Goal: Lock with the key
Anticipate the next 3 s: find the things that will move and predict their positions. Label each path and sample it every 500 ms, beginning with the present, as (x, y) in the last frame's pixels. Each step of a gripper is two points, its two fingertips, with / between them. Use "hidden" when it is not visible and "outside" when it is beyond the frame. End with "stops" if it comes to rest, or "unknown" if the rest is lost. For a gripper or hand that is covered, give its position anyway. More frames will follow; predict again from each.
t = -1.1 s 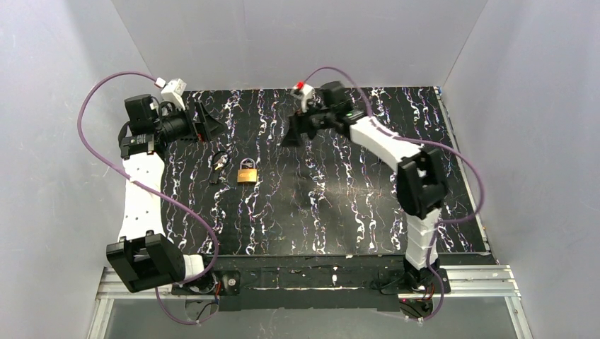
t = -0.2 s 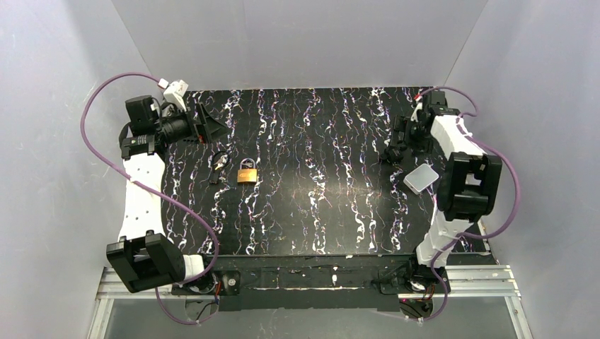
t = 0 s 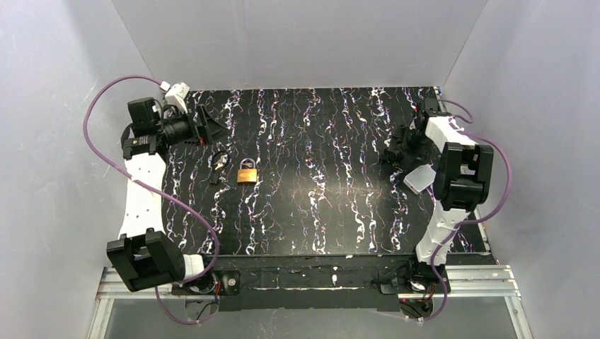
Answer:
small black padlock: (390, 155) (384, 156) (375, 156) (365, 155) stops
right gripper: (391, 152)/(401, 161) (378, 146)/(390, 154) (361, 144)/(375, 150) (354, 145)/(366, 149) (356, 145)/(368, 151) (351, 152)/(365, 162) (352, 156)/(364, 163)

